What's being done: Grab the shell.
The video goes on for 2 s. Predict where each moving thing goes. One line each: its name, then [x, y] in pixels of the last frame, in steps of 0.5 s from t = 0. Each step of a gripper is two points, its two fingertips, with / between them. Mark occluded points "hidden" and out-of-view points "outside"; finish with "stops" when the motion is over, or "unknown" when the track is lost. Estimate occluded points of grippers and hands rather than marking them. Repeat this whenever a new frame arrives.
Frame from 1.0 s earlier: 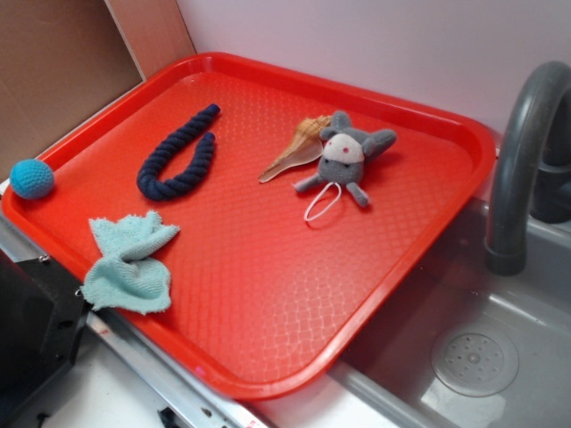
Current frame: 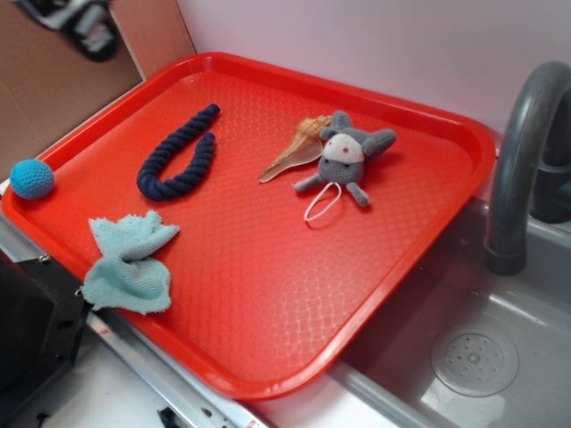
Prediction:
gray plush animal: [345, 157] [345, 157] [345, 157] [359, 148] [374, 140]
robot's right gripper: [84, 22]/[121, 43] [191, 60]/[229, 84] [263, 100]/[301, 128] [308, 129]/[343, 159] [319, 132]/[344, 155]

